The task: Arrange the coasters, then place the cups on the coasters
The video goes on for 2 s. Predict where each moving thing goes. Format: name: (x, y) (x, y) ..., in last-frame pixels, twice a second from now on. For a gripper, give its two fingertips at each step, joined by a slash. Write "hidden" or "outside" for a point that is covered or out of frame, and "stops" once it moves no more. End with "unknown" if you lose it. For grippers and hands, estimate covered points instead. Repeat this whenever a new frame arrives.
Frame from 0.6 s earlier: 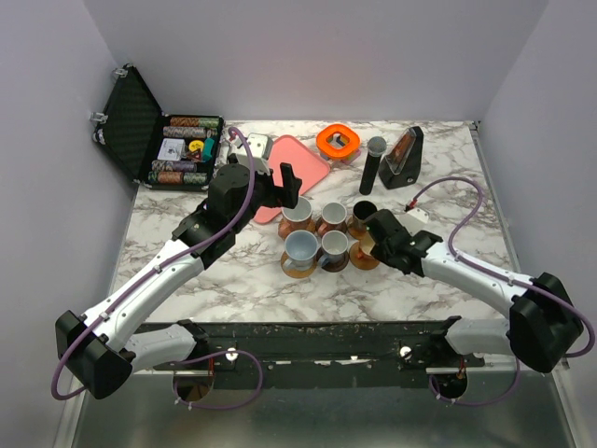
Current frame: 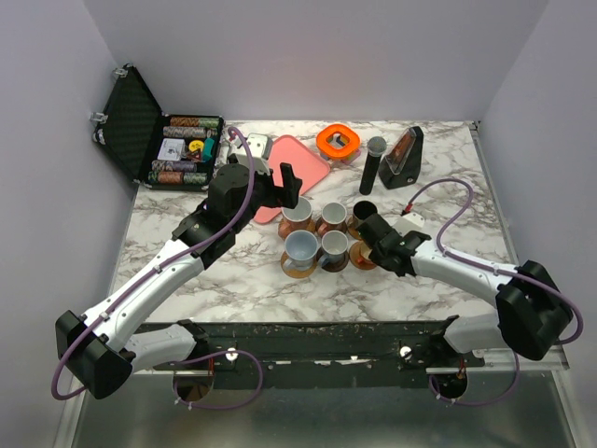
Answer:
robot's left gripper: (268, 173)/(300, 180) (269, 173)/(301, 180) (269, 173)/(301, 180) (267, 173)/(299, 179) (246, 170)/(277, 171)
robot's right gripper: (381, 255)/(381, 255) (378, 254)/(378, 254) (374, 252)/(381, 256) (375, 243)/(387, 250) (388, 212)/(405, 219)

